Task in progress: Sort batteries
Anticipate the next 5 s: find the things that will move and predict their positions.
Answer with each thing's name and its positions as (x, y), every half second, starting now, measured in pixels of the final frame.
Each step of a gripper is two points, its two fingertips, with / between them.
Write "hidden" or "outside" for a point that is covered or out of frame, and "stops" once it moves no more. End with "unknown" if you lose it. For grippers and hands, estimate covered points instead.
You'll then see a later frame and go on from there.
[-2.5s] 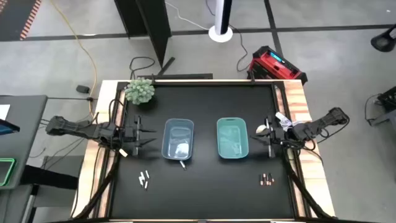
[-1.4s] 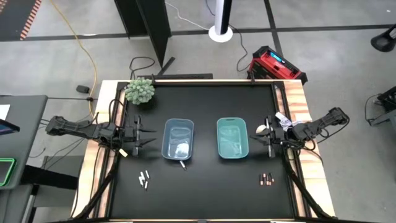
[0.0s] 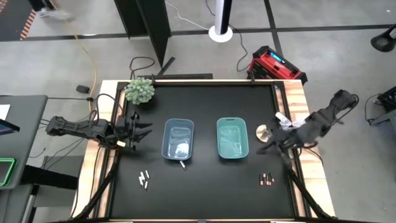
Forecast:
right gripper: (257, 151)/(257, 154) (260, 165)/(261, 170) (262, 176)/(264, 183) (264, 176)/(266, 182) (265, 176)/(267, 181) (265, 176)/(267, 181) (265, 177)/(269, 181) (265, 177)/(270, 180) (266, 177)/(269, 179) (265, 179)/(268, 181) (249, 164)/(252, 167)

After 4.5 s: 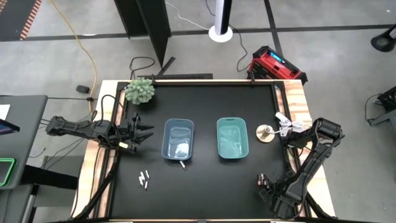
right gripper: (265, 179)/(268, 181) (249, 164)/(252, 167) (234, 150)/(235, 152) (229, 147)/(230, 152) (244, 167)/(247, 172) (253, 176)/(257, 181) (258, 178)/(263, 182) (262, 180)/(269, 183) stops

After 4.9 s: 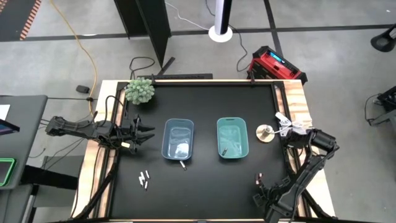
right gripper: (260, 181)/(266, 184) (259, 183)/(265, 186) (261, 190)/(267, 192) (259, 189)/(265, 192) (259, 178)/(263, 183) (275, 177)/(277, 184) (274, 186)/(276, 192) (272, 188)/(275, 194) (272, 188)/(275, 193) (272, 188)/(275, 192) (270, 187)/(272, 190)

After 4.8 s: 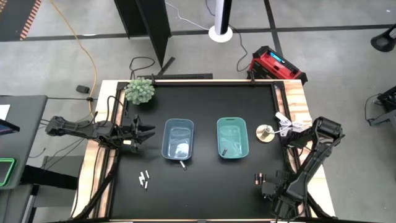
left gripper: (155, 132)/(155, 127) (155, 132)/(155, 127) (155, 132)/(155, 127) (156, 133)/(156, 128) (157, 140)/(157, 134) (160, 151)/(163, 144) (171, 166)/(176, 158) (179, 172)/(186, 165) (179, 169)/(187, 165) (179, 167)/(187, 164) (180, 165)/(185, 163)
right gripper: (272, 189)/(274, 191) (267, 185)/(269, 187) (262, 181)/(264, 183) (255, 173)/(257, 176) (242, 152)/(243, 155) (232, 142)/(233, 145) (226, 144)/(226, 150) (223, 142)/(220, 153) stops

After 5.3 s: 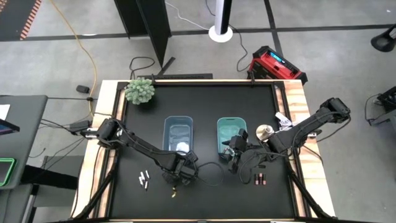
left gripper: (181, 165)/(184, 164) (181, 165)/(184, 163) (181, 168)/(184, 167) (181, 143)/(182, 140) (180, 137)/(180, 131) (177, 145)/(177, 134) (175, 152)/(174, 138) (171, 151)/(169, 138) (168, 148)/(166, 135) stops
right gripper: (222, 142)/(219, 154) (222, 142)/(219, 154) (222, 142)/(219, 154) (222, 142)/(219, 154) (227, 146)/(224, 158) (236, 153)/(233, 164) (245, 159)/(241, 171) (257, 173)/(256, 185) (256, 175)/(258, 184) (253, 177)/(259, 182) (254, 178)/(259, 181)

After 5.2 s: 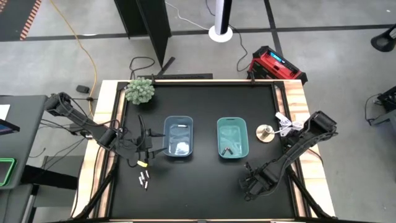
right gripper: (254, 178)/(259, 180) (255, 178)/(258, 180) (249, 175)/(252, 177) (237, 150)/(241, 153) (233, 140)/(237, 144) (237, 145)/(242, 151) (255, 173)/(260, 178) (255, 178)/(262, 182) (253, 175)/(259, 179) (256, 177)/(262, 180) (257, 177)/(263, 180)

